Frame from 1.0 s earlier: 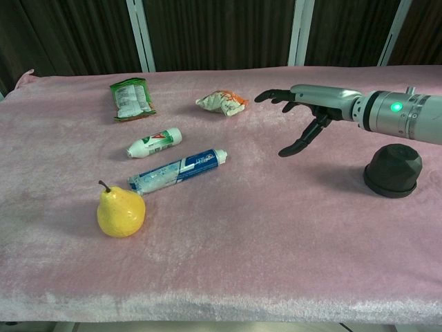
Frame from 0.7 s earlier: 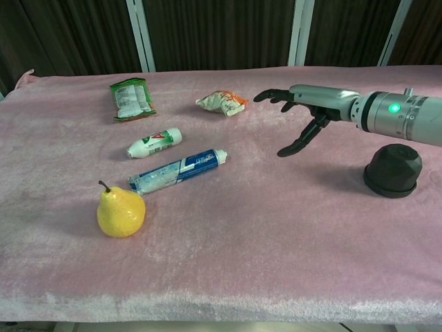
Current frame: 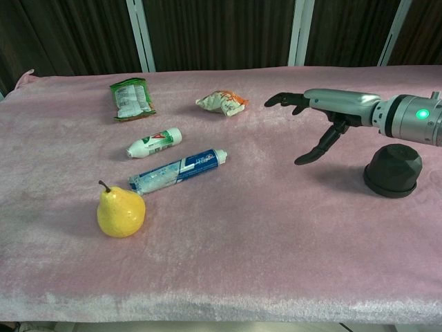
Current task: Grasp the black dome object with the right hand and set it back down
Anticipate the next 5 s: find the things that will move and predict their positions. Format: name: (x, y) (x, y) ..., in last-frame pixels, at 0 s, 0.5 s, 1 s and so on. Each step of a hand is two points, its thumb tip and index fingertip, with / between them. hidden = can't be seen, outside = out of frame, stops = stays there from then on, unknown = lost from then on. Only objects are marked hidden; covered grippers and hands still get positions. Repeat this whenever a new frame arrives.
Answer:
black dome cup: (394, 168) (394, 168) (394, 168) (394, 168) (394, 168) (398, 168) (396, 139) (407, 101) (411, 103) (407, 99) (408, 125)
black round base tray: (390, 181) (390, 181) (390, 181) (390, 181) (391, 181) (395, 181) (388, 154) (394, 119) (402, 121) (397, 118) (399, 140)
five-fingered robot hand: (296, 163)/(265, 105) (355, 175)/(314, 112) (394, 187)/(347, 127) (396, 190)/(354, 149) (396, 190)/(365, 164) (399, 189)/(372, 164) (394, 159)/(369, 132) (408, 124)/(378, 92) (414, 128)/(385, 96) (407, 124)/(381, 91) (407, 146)/(381, 117)

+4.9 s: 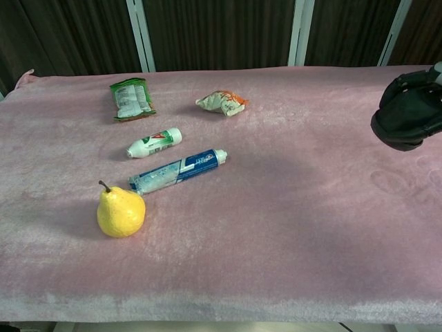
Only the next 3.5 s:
black dome cup: (407, 116) (409, 160) (412, 165) (412, 165) (411, 163) (414, 145) hidden hidden
black round base tray: (397, 132) (405, 174) (407, 177) (407, 177) (406, 176) stops
five-fingered robot hand: (407, 138)/(381, 107) (410, 181)/(383, 155) (432, 178)/(379, 120) (421, 183)/(389, 120) (419, 174)/(410, 141) (426, 156)/(419, 120) outside outside

